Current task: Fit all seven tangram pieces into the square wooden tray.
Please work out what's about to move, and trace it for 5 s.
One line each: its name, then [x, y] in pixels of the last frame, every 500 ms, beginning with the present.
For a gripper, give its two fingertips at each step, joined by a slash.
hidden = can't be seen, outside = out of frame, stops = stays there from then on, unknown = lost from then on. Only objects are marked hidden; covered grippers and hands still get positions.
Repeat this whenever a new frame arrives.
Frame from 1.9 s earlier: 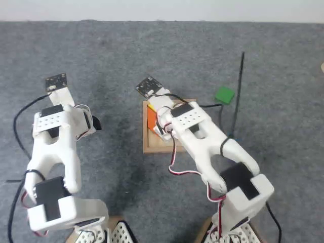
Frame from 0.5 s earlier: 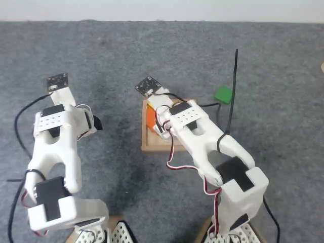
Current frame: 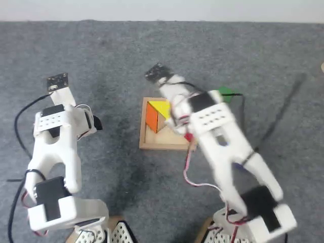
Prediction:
square wooden tray: [168, 124] [168, 124] [168, 124] [168, 124] [168, 124] [168, 124] [168, 124] [168, 124] [168, 124] [166, 125] [156, 127]
large yellow triangle: [170, 108] [170, 108] [170, 108] [170, 108] [170, 108] [170, 108] [170, 108] [170, 108] [170, 108] [168, 109] [157, 112]
large red triangle: [185, 123] [185, 123] [185, 123] [185, 123] [185, 123] hidden hidden hidden hidden [183, 123] [172, 125]
orange parallelogram: [151, 117] [151, 117] [151, 117] [151, 117] [151, 117] [151, 117] [151, 117] [151, 117] [151, 117] [150, 118] [139, 122]
small tan triangle: [161, 123] [161, 123] [161, 123] [161, 123] [161, 123] hidden hidden hidden hidden [160, 123] [150, 126]
green square: [224, 95] hidden hidden hidden hidden hidden hidden hidden [168, 136] [167, 137] [157, 140]
right gripper: [178, 121]/[188, 113] [212, 109]/[225, 98] [218, 102]/[232, 92] [212, 103]/[225, 95] [182, 118]/[193, 108] [168, 129]/[178, 118] [166, 136]/[175, 124] [165, 140]/[174, 128] [168, 138]/[178, 128] [177, 142]/[186, 133] [168, 144]/[176, 136]

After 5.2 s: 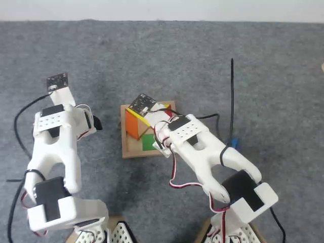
square wooden tray: [149, 130] [141, 131] [140, 131] [141, 131] [143, 131] [146, 131] [149, 132] stops
large yellow triangle: [149, 113] [139, 115] [138, 115] [139, 115] [144, 115] [150, 115] [154, 116] stops
large red triangle: [165, 126] [156, 127] [155, 128] [156, 128] [159, 129] [162, 131] [165, 133] stops
orange parallelogram: [132, 125] [123, 126] [121, 127] hidden hidden hidden hidden hidden [135, 121] hidden hidden
small tan triangle: [142, 128] [133, 129] hidden hidden hidden hidden hidden hidden [143, 129] stops
green square: [151, 142] [142, 143] [141, 144] [142, 144] [143, 143] [144, 142] [145, 143] stops
left gripper: [86, 133]/[101, 129] [87, 130]/[105, 127] [120, 139]/[141, 143] [129, 141]/[151, 146] [132, 139]/[151, 144] [133, 138]/[150, 142] [137, 137]/[150, 141] [132, 139]/[145, 146] [122, 149]/[133, 155] [124, 145]/[134, 150] [126, 139]/[137, 142]
right gripper: [161, 146]/[170, 138] [167, 150]/[176, 142] [196, 161]/[205, 153] [200, 162]/[210, 154] stops

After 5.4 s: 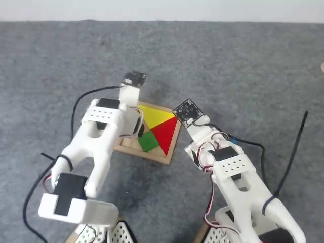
small light blue triangle: [231, 146] [231, 146] [231, 146] [227, 148] [216, 150] [216, 150] hidden hidden [216, 152] hidden hidden
dark blue triangle: hidden [241, 159] hidden hidden [242, 174] [242, 174] hidden hidden hidden hidden hidden
left gripper: [129, 135]/[140, 137] [87, 118]/[96, 114] [80, 120]/[89, 116] [77, 120]/[86, 115] stops
right gripper: [201, 162]/[210, 154] [249, 150]/[262, 145] [235, 155]/[247, 148] [232, 156]/[244, 148] [231, 157]/[243, 148] [227, 162]/[238, 154] [208, 154]/[224, 153] [209, 155]/[225, 156] [218, 147]/[232, 150] [207, 150]/[221, 149] [204, 149]/[216, 144]

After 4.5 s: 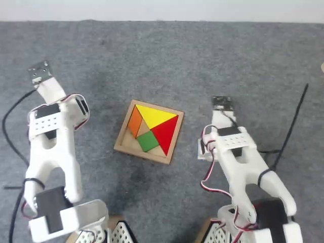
small light blue triangle: hidden hidden hidden hidden hidden [199, 143] hidden hidden [185, 131] hidden [144, 126]
left gripper: [76, 121]/[85, 116] [76, 121]/[85, 116] [76, 121]/[85, 116] [76, 121]/[85, 116] [76, 121]/[85, 117] [76, 122]/[85, 117] [76, 122]/[85, 117] [76, 122]/[85, 117] [62, 121]/[71, 116] [38, 122]/[46, 116] [28, 122]/[37, 117]
right gripper: [207, 150]/[221, 149] [204, 149]/[216, 144] [201, 148]/[212, 140] [199, 149]/[210, 140] [197, 150]/[209, 141] [197, 150]/[207, 139] [196, 148]/[204, 139] [192, 144]/[200, 134] [174, 133]/[181, 124] [153, 126]/[159, 116] [146, 125]/[151, 115]

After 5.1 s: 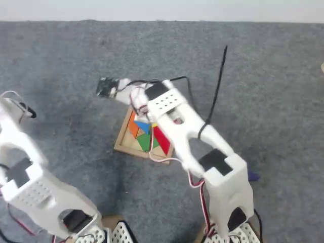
small light blue triangle: [144, 126] [143, 125] [138, 130] [135, 134] [132, 138] [129, 142] hidden hidden [118, 130] [117, 130] [112, 131]
left gripper: [26, 122]/[35, 117] [26, 122]/[35, 117] [27, 122]/[36, 117] [27, 122]/[36, 116] [28, 121]/[37, 116] [29, 121]/[38, 115] [29, 120]/[38, 115] [32, 119]/[43, 114] [45, 117]/[61, 113] [82, 118]/[102, 117] [86, 121]/[105, 122]
right gripper: [144, 125]/[149, 114] [153, 118]/[159, 109] [142, 127]/[148, 118] [136, 133]/[141, 124] [133, 136]/[137, 127] [130, 139]/[134, 130] [122, 144]/[125, 135] [131, 139]/[136, 130] [162, 130]/[170, 122] [209, 150]/[219, 144] [210, 150]/[220, 144]

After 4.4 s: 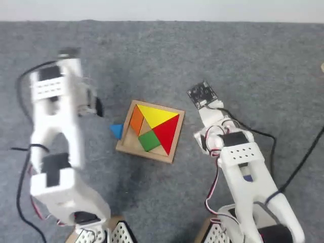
square wooden tray: [150, 132] [150, 132] [150, 132] [153, 132] [164, 133] [170, 133] stops
large yellow triangle: [155, 116] [155, 116] [155, 116] [157, 116] [163, 117] [166, 117] stops
large red triangle: [167, 133] [167, 133] [167, 133] [169, 132] [179, 131] [184, 129] stops
orange parallelogram: [137, 120] [137, 120] [137, 120] [138, 122] [146, 127] [151, 129] stops
small tan triangle: [145, 128] [145, 128] [145, 128] [147, 129] [157, 132] [161, 133] stops
green square: [149, 141] [149, 141] [149, 141] [152, 141] [165, 143] [172, 142] stops
small light blue triangle: [117, 130] [113, 130] [108, 131] [105, 131] [106, 132] [105, 132] [105, 131] [105, 131] [106, 130] [104, 147] [103, 158]
left gripper: [81, 117]/[102, 116] [85, 120]/[104, 121] [90, 124]/[106, 125] [98, 128]/[113, 131] [112, 134]/[126, 139] [93, 127]/[111, 128] [92, 130]/[111, 128] [94, 129]/[112, 128] [97, 127]/[112, 127] [94, 119]/[104, 119] [93, 141]/[104, 143]
right gripper: [209, 150]/[219, 144] [210, 150]/[220, 144] [211, 149]/[222, 144] [213, 150]/[223, 144] [217, 152]/[228, 147] [224, 152]/[235, 148] stops

